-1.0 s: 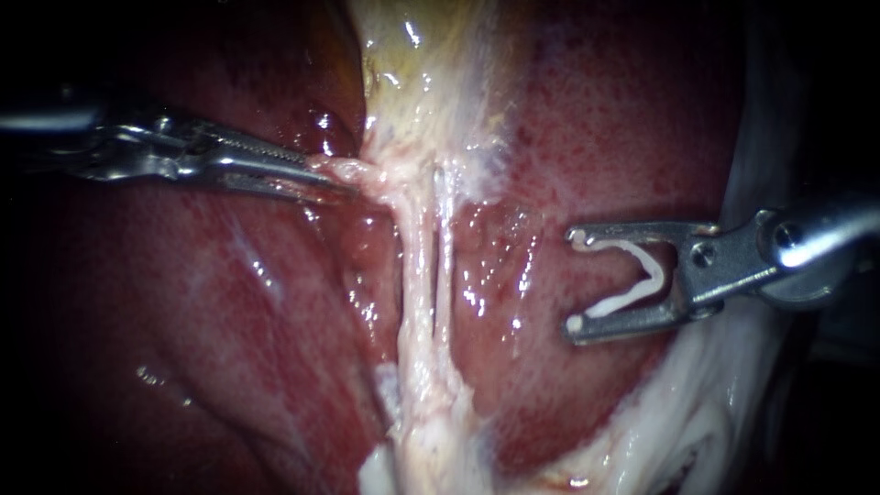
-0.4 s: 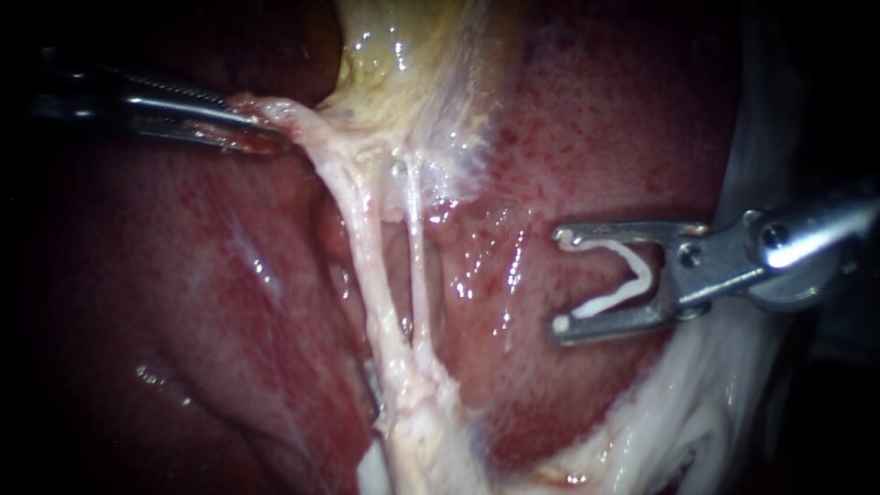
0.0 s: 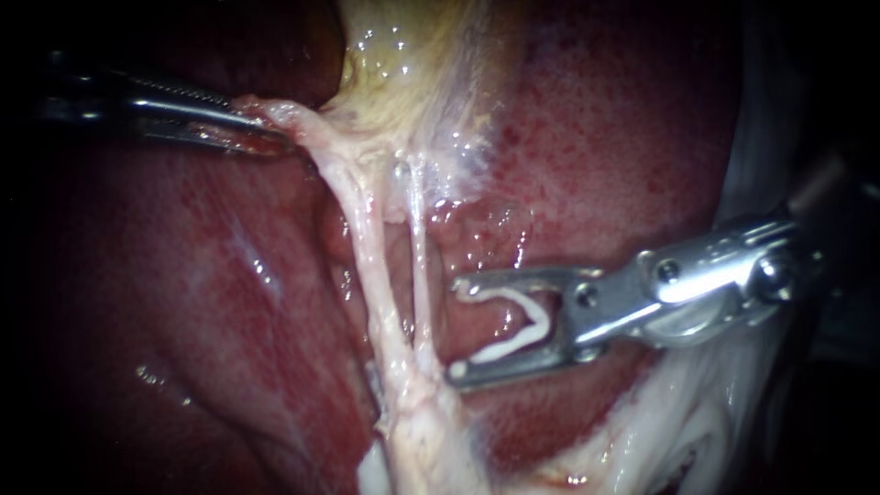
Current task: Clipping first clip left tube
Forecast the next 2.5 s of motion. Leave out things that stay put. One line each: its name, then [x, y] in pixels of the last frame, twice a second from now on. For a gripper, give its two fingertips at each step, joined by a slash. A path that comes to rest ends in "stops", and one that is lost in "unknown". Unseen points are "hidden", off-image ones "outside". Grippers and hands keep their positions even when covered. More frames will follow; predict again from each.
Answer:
white surgical clip: [505, 329] [439, 340] [425, 346] [384, 376] [367, 401] [366, 403]
thick pale tissue tube: [373, 263] [373, 264] [373, 264] [365, 271] [361, 280] [364, 282]
right gripper: [454, 286]/[450, 377] [399, 304]/[386, 384] [386, 313]/[374, 392] [336, 345]/[332, 425] [317, 377]/[313, 441] [318, 391]/[318, 424]

